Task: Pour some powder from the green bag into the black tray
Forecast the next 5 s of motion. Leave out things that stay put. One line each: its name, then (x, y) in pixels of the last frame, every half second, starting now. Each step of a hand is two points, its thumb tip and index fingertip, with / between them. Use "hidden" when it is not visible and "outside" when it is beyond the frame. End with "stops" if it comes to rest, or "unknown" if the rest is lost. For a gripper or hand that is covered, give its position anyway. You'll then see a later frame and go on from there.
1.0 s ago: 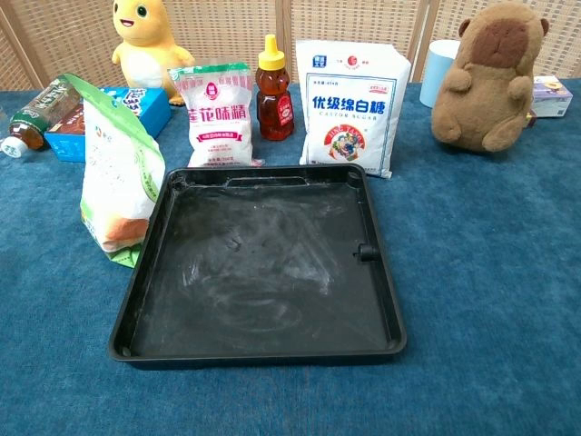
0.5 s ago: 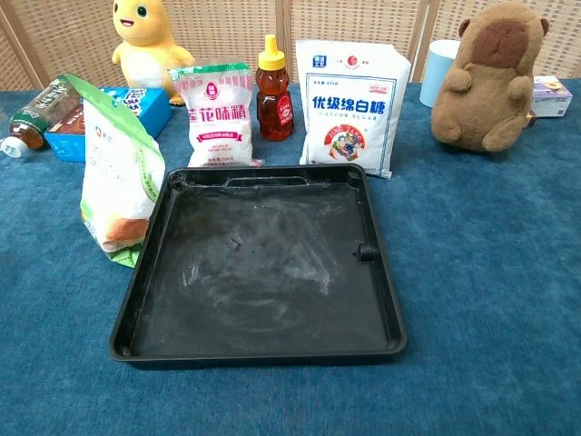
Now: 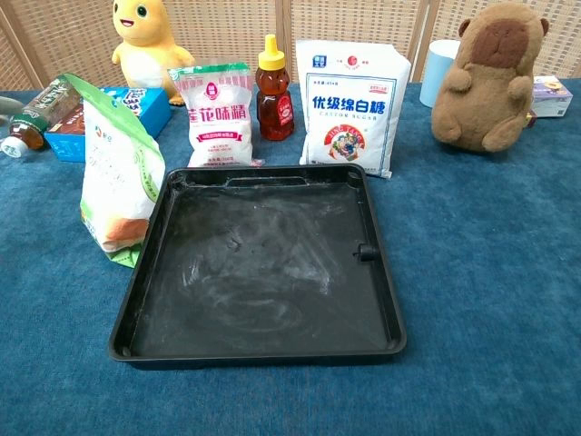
green and white corn starch bag: (119, 176) (119, 176) (121, 174) (125, 170) (119, 144) (127, 121) (160, 115) (166, 133) (165, 148) (174, 154) (165, 197)
five-fingered robot hand: (0, 197)/(24, 107) (46, 215)/(88, 124) (83, 224)/(118, 145) (101, 215)/(121, 157) (97, 189)/(109, 133) (103, 170)/(113, 108) (123, 141)/(145, 91) (134, 139)/(174, 112) (143, 142)/(175, 132) (145, 145)/(183, 136) (142, 145)/(174, 153)

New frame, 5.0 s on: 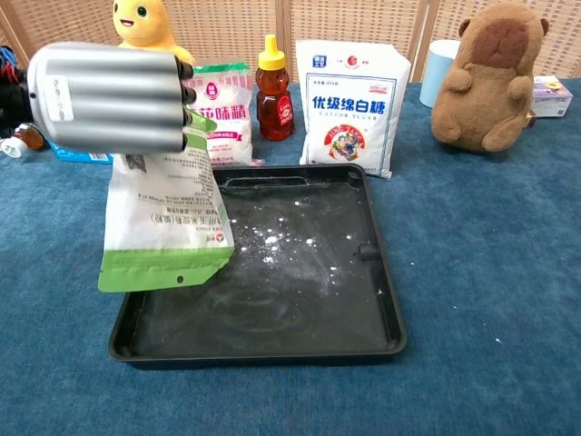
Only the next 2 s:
green and white corn starch bag: (165, 197) (146, 137) (102, 125) (111, 176) (138, 227)
five-fingered robot hand: (142, 145)/(174, 153) (102, 124)/(139, 102) (88, 146)/(99, 102) (96, 199)/(108, 116) (52, 177)/(71, 101)

